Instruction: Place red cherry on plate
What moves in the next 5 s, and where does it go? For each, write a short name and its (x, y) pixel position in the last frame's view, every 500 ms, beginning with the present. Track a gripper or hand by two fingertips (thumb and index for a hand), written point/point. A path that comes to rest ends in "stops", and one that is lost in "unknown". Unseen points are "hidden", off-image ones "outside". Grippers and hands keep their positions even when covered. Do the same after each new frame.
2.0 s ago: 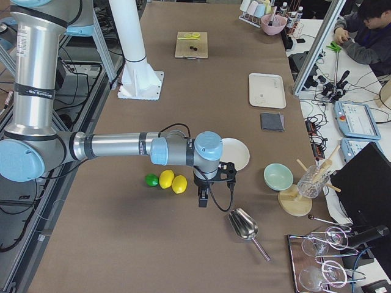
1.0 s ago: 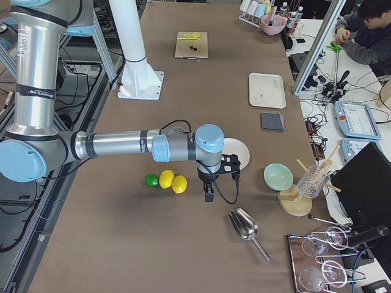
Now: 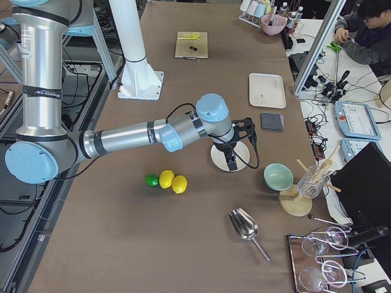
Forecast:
round white plate: (230, 154) (230, 154) (230, 154) (230, 154) (230, 150) (227, 123) (224, 97) (218, 80) (210, 78) stops
hand on the left: (348, 37)/(344, 41) (348, 37)/(344, 41) (348, 37)/(344, 41) (348, 37)/(344, 41) (348, 37)/(344, 41) (348, 37)/(344, 41) (349, 37)/(344, 41) (349, 37)/(345, 41) (349, 37)/(345, 41) (357, 41)/(352, 46) (364, 46)/(360, 52)
robot's right gripper: (230, 147)/(235, 167) (232, 147)/(234, 165) (234, 160)/(235, 177) (231, 164)/(230, 177) (228, 170)/(228, 172) (236, 144)/(236, 145) (228, 109)/(227, 109) (211, 89)/(210, 90) (206, 88)/(206, 88) (210, 82)/(209, 89) (232, 85)/(230, 98)

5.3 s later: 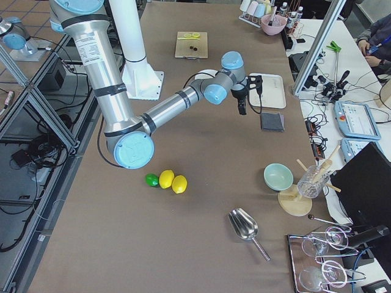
pair of dark red cherries: (194, 48) (194, 48) (194, 48) (194, 48) (194, 48) (194, 48) (193, 47) (197, 51) (205, 62) (213, 72) (215, 78)
hand on the left: (369, 49)/(365, 55) (361, 46)/(360, 50) (360, 45)/(359, 49) (359, 44)/(359, 48) (358, 43)/(358, 47) (359, 43)/(358, 47) (361, 45)/(359, 49) (362, 46)/(360, 50) outside outside outside
robot's left gripper: outside (216, 7)/(214, 11) (206, 24)/(203, 29) (197, 34)/(194, 39) (196, 42)/(193, 47) (193, 46)/(190, 49) (191, 47)/(191, 48) (192, 46)/(192, 46) (202, 57)/(202, 57) (211, 72)/(211, 72) (214, 73)/(215, 75)
robot's right gripper: (244, 99)/(244, 113) (242, 133)/(245, 150) (227, 162)/(230, 181) (222, 172)/(226, 191) (222, 173)/(226, 191) (222, 173)/(226, 192) (222, 173)/(226, 192) (221, 173)/(226, 192) (217, 177)/(221, 197) (214, 180)/(218, 200) (214, 181)/(217, 200)

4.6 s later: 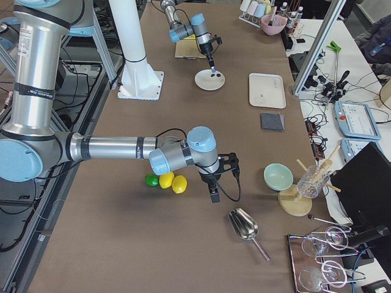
pair of dark red cherries: (216, 75) (215, 80) (215, 84) stops
robot's left gripper: (213, 74)/(213, 74) (214, 72)/(215, 74) (216, 52)/(217, 57) (229, 18)/(228, 24) outside/(220, 3) outside stops
robot's right gripper: (214, 181)/(217, 200) (214, 181)/(217, 200) (211, 184)/(214, 204) (206, 181)/(206, 202) (203, 186)/(203, 207) (202, 198)/(206, 220) (203, 198)/(207, 220) (203, 196)/(207, 217) (203, 194)/(208, 215) (205, 192)/(209, 213) (205, 190)/(210, 212)

